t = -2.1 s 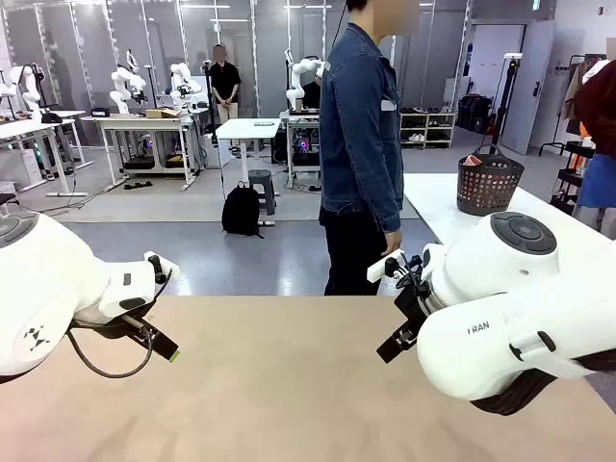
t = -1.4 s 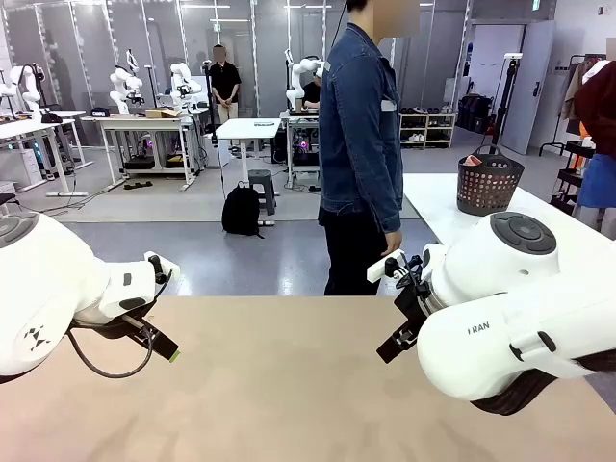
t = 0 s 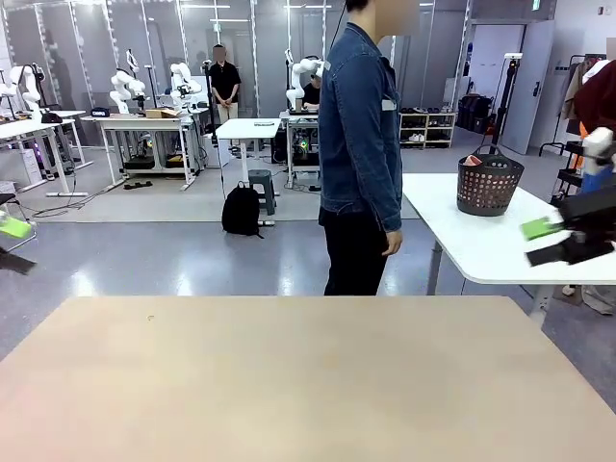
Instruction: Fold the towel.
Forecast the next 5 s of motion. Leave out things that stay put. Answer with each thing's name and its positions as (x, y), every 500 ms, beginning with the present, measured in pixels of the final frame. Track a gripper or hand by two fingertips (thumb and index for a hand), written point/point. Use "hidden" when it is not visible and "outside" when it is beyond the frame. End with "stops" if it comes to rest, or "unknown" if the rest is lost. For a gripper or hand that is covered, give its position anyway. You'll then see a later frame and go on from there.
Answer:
black perforated basket: (489, 185) (489, 185) (489, 185) (489, 185) (490, 186) (436, 208) (394, 232) (398, 267) (426, 289) (445, 296) (465, 303)
pink towel: (485, 183) (485, 183) (485, 183) (485, 183) (486, 184) (434, 202) (394, 223) (398, 256) (423, 280) (443, 295) (462, 310)
hand on the left: (396, 250)/(383, 255) (394, 249)/(381, 254) (391, 247)/(378, 251) (379, 242)/(368, 246) (346, 247)/(339, 252) (351, 214)/(349, 237) (359, 191)/(357, 228) (376, 212)/(357, 249) (394, 239)/(388, 265) (432, 254)/(435, 278) (471, 269)/(482, 291)
hand on the right: outside outside (406, 178)/(404, 189) (471, 142)/(468, 154) (473, 157)/(467, 167) (447, 178)/(446, 181) (428, 200)/(431, 197) (435, 220)/(441, 222) (459, 237)/(461, 240) (472, 243)/(471, 247) (486, 249)/(481, 255)
robot's left gripper: (33, 240)/(39, 271) outside outside outside stops
robot's right gripper: (523, 263)/(518, 236) (613, 268)/outside outside outside stops

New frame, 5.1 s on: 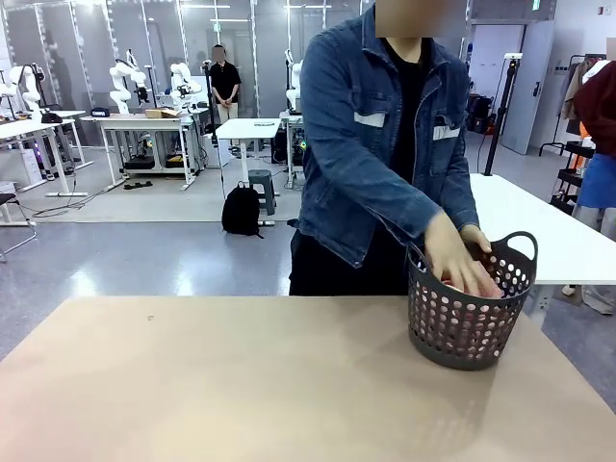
pink towel: (466, 313) (464, 269) (421, 185) (343, 145) (283, 232) (276, 336) (274, 354) (274, 354) (284, 346) (292, 338) (297, 330)
hand on the left: (478, 272)/(491, 294) (464, 220)/(460, 240) (373, 97)/(369, 102) (271, 24)/(271, 10) (264, 99)/(264, 99) (284, 226)/(278, 245) (276, 286)/(266, 298) (267, 307)/(257, 318) (342, 214)/(343, 226) (318, 251)/(309, 274) (290, 259)/(277, 285)
hand on the right: (489, 250)/(483, 256) (493, 248)/(486, 254) (496, 245)/(488, 252) (498, 243)/(504, 250) (467, 226)/(493, 226) (389, 226)/(401, 221) (316, 270)/(323, 281) (305, 259)/(310, 269) (329, 217)/(342, 235) (344, 196)/(342, 208) (364, 201)/(355, 211)

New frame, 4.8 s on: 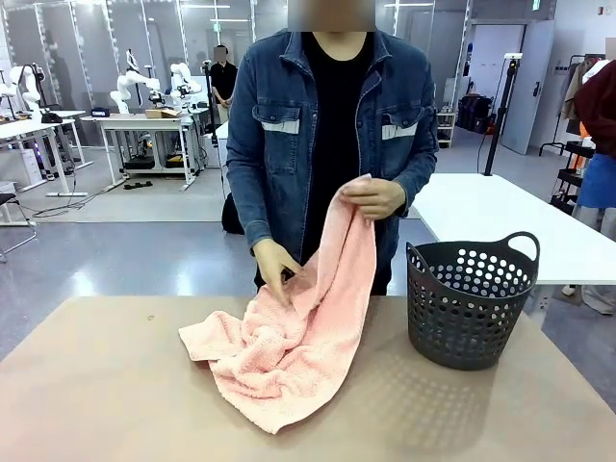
pink towel: (296, 333) (298, 324) (289, 326) (280, 306) (277, 303) (280, 301) (282, 290) stops
hand on the left: (304, 273)/(289, 303) (269, 237)/(260, 258) (208, 248)/(194, 258) (176, 215)/(168, 232) (169, 205)/(165, 224) (178, 198)/(172, 216) (175, 187)/(165, 203) (172, 187)/(162, 203) (169, 189)/(159, 206) (168, 185)/(160, 202) (167, 184)/(159, 200)
hand on the right: (352, 184)/(343, 193) (381, 226)/(374, 238) (358, 232)/(343, 250) (375, 208)/(367, 227) (380, 198)/(374, 216) (389, 196)/(378, 214) (402, 190)/(388, 209) (412, 193)/(406, 210) (412, 190)/(406, 207) (414, 187)/(408, 203) (414, 186)/(407, 201)
robot's left gripper: outside outside outside outside outside outside outside (6, 213)/(15, 171) (4, 215)/(16, 173) (44, 170)/(59, 120) (138, 162)/(151, 114)
robot's right gripper: outside outside outside outside outside outside outside (547, 111)/(554, 161) (545, 109)/(554, 160) (453, 141)/(470, 188) (413, 136)/(427, 180)

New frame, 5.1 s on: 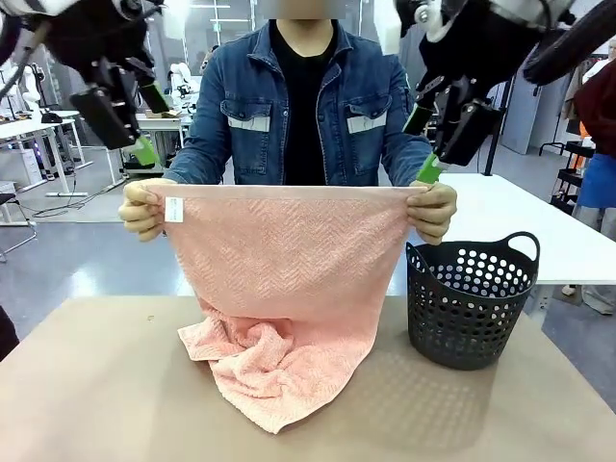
pink towel: (283, 288) (283, 285) (283, 282) (282, 281) (283, 281) (284, 282) (285, 283) (284, 283) (289, 282) (303, 275) (285, 263)
hand on the left: (167, 184)/(159, 200) (162, 180)/(157, 193) (161, 178)/(157, 190) (160, 177)/(157, 189) (157, 179)/(156, 191) (153, 182)/(154, 195) (149, 185)/(152, 199) (170, 259)/(156, 283) (222, 315)/(208, 327) (282, 254)/(277, 269) (295, 155)/(288, 160)
hand on the right: (414, 186)/(407, 200) (416, 182)/(405, 196) (418, 178)/(409, 190) (418, 178)/(408, 189) (418, 181)/(409, 193) (419, 185)/(411, 199) (421, 189)/(414, 206) (409, 229)/(401, 250) outside outside outside
robot's left gripper: (149, 160)/(162, 113) (174, 179)/(186, 139) (184, 204)/(196, 169) (188, 218)/(199, 187) (191, 219)/(198, 199) (192, 213)/(193, 209) stops
robot's right gripper: (411, 137)/(423, 180) (402, 144)/(408, 181) (388, 168)/(392, 200) (378, 192)/(381, 220) (374, 206)/(377, 226) (375, 217)/(376, 221) stops

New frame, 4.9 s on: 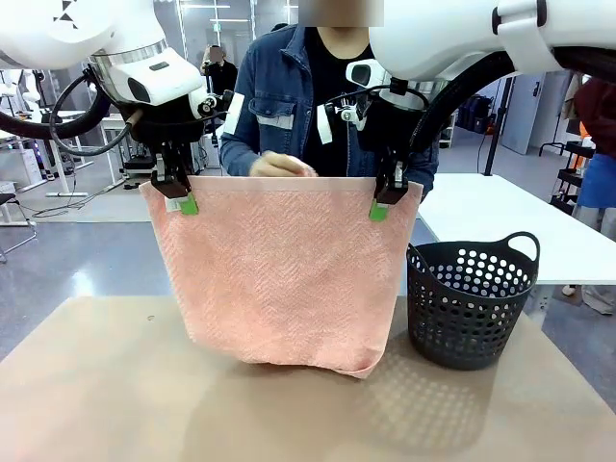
pink towel: (285, 268) (286, 245) (282, 210) (286, 212) (290, 253) (287, 254) (286, 257) (285, 266) (286, 268) (287, 263) (289, 257)
hand on the left: (312, 172)/(305, 177) (227, 84)/(220, 92) (199, 62)/(200, 70) (211, 87)/(209, 97) (216, 120)/(212, 131) (189, 150)/(182, 162) (171, 171)/(165, 184) (165, 177)/(167, 195) (162, 176)/(170, 196) (164, 165)/(175, 183) (166, 154)/(180, 170)
hand on the right: outside (400, 158)/(405, 173) (357, 71)/(351, 86) (375, 79)/(370, 95) (390, 116)/(385, 132) (399, 147)/(399, 159) (405, 167)/(408, 178) (408, 169)/(408, 182) (409, 168)/(407, 181) (410, 162)/(403, 171) (410, 156)/(399, 162)
robot's left gripper: (193, 212)/(193, 211) (193, 212)/(193, 211) (193, 212)/(193, 211) (193, 212)/(193, 211) (193, 212)/(193, 211) (193, 212)/(193, 211) (193, 212)/(193, 211) (193, 212)/(193, 211) (189, 219)/(196, 200) (187, 211)/(195, 186) (174, 163)/(184, 126)
robot's right gripper: (375, 219)/(375, 219) (375, 219)/(375, 219) (375, 219)/(375, 219) (375, 219)/(375, 219) (375, 219)/(375, 219) (375, 219)/(375, 219) (375, 219)/(375, 219) (375, 219)/(375, 219) (374, 202)/(379, 228) (375, 192)/(379, 219) (381, 127)/(384, 163)

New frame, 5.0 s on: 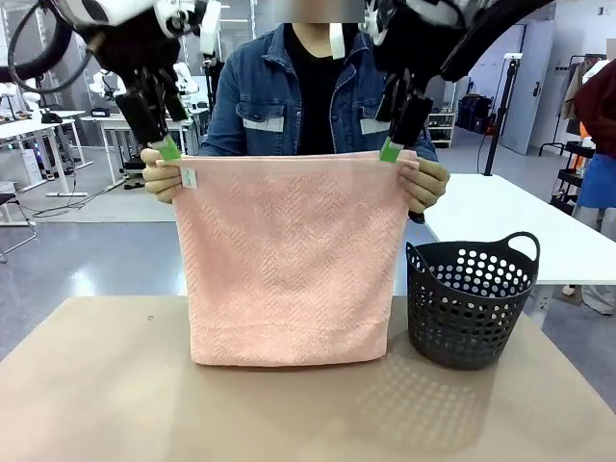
pink towel: (289, 257) (288, 253) (288, 256) (287, 257) (286, 257) (287, 256) (287, 256) (286, 255) (286, 244) (286, 232) (286, 224)
hand on the left: (166, 154)/(180, 170) (164, 151)/(174, 167) (159, 154)/(171, 170) (157, 154)/(168, 170) (156, 154)/(168, 171) (155, 156)/(170, 172) (165, 182)/(183, 198) (218, 300)/(234, 320) (213, 301)/(219, 320) (207, 267)/(208, 285) (205, 241)/(202, 258)
hand on the right: (410, 156)/(399, 162) (408, 150)/(398, 155) (407, 153)/(397, 158) (408, 154)/(399, 160) (406, 152)/(396, 159) (410, 154)/(399, 161) (405, 178)/(392, 188) (359, 295)/(346, 317) (370, 301)/(361, 322) outside outside
robot's left gripper: (174, 163)/(184, 126) (185, 152)/(194, 114) (195, 178)/(205, 143) (199, 191)/(201, 185) (196, 199)/(199, 190) (200, 193)/(200, 191) stops
robot's right gripper: (381, 127)/(384, 163) (379, 125)/(381, 160) (371, 136)/(373, 169) (372, 180)/(373, 186) (366, 192)/(366, 193) stops

